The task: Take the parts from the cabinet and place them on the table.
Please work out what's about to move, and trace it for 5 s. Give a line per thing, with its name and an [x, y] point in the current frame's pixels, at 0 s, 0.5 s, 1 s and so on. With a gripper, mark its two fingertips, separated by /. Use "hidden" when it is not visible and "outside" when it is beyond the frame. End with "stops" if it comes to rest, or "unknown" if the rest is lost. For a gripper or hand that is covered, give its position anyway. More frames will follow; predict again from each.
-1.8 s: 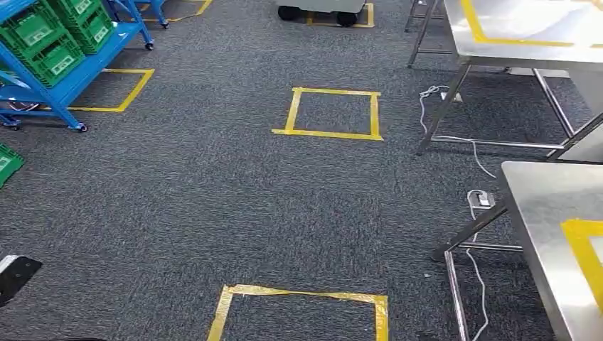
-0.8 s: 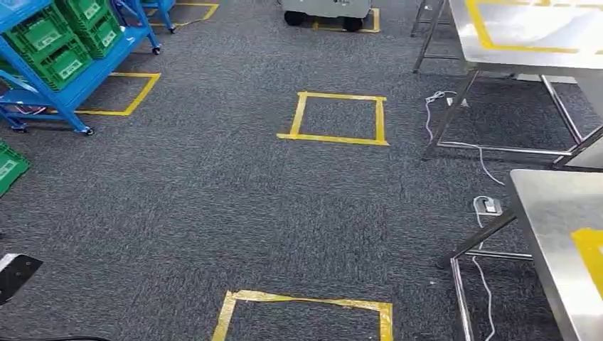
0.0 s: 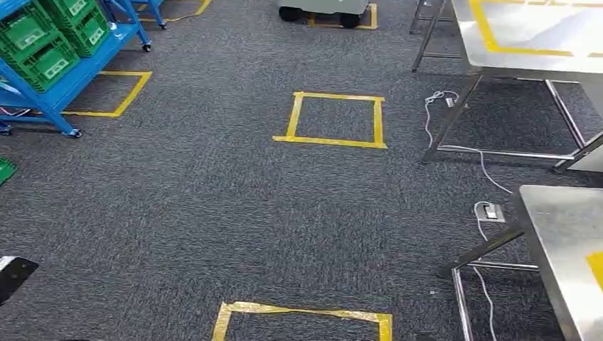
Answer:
left gripper: [17, 258]/[38, 266] [21, 257]/[41, 264] [23, 257]/[43, 265] [22, 261]/[42, 268] [13, 271]/[33, 277] [18, 278]/[39, 284] [36, 288]/[59, 294] [43, 299]/[66, 305] [40, 305]/[63, 311] stops

